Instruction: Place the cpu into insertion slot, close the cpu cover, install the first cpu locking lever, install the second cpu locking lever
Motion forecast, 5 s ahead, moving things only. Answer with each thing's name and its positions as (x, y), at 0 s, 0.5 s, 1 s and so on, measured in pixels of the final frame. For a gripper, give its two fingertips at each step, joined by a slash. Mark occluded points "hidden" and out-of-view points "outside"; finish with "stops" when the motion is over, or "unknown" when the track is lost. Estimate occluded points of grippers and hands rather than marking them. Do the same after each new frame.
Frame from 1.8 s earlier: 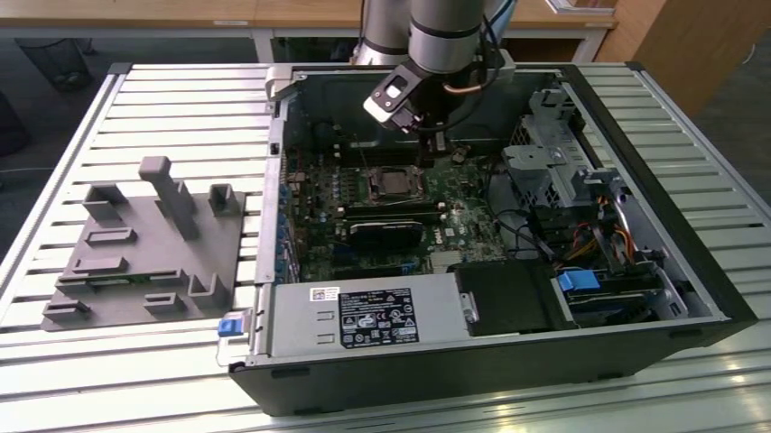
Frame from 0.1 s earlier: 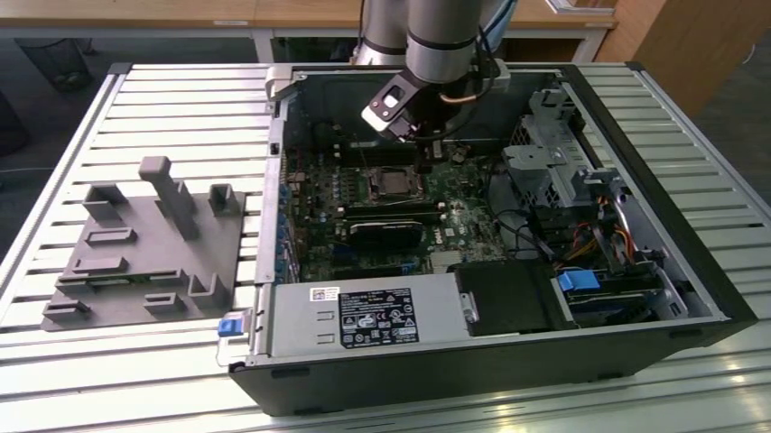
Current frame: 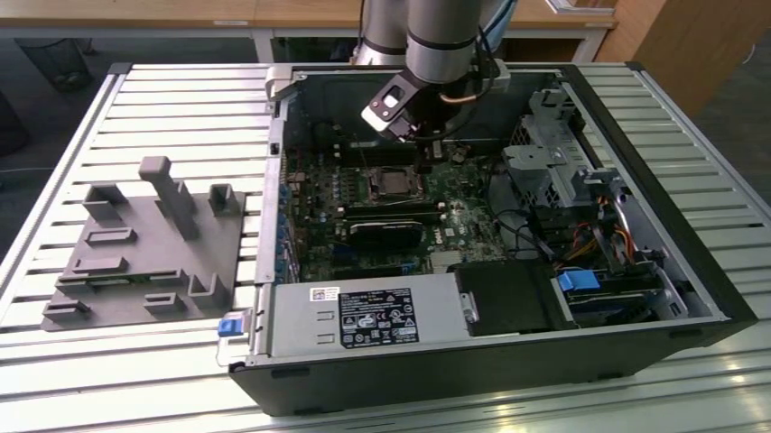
metal CPU socket cover: (419, 172) (417, 171) (413, 171) (410, 171) (409, 171) (409, 171) (408, 171) (406, 172) (404, 173) stops
gripper: (430, 193)/(430, 193) (428, 195)/(428, 194) (422, 196)/(422, 196) (420, 197)/(420, 197) (419, 197)/(419, 197) (418, 197)/(418, 197) (417, 198)/(417, 198) (415, 198)/(415, 198) (413, 200)/(413, 199) (407, 200)/(407, 200) (403, 201)/(403, 200)

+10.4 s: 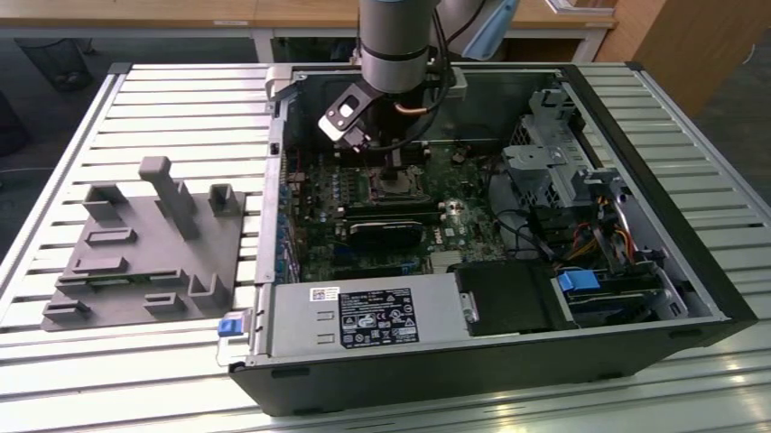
gripper: (397, 201)/(397, 201) (401, 200)/(401, 200) (404, 200)/(404, 200) (405, 200)/(404, 200) (405, 199)/(405, 198) (405, 198)/(405, 198) (405, 198)/(405, 197) (405, 195)/(405, 195) (405, 191)/(405, 191) (406, 184)/(406, 183) (406, 174)/(406, 173)

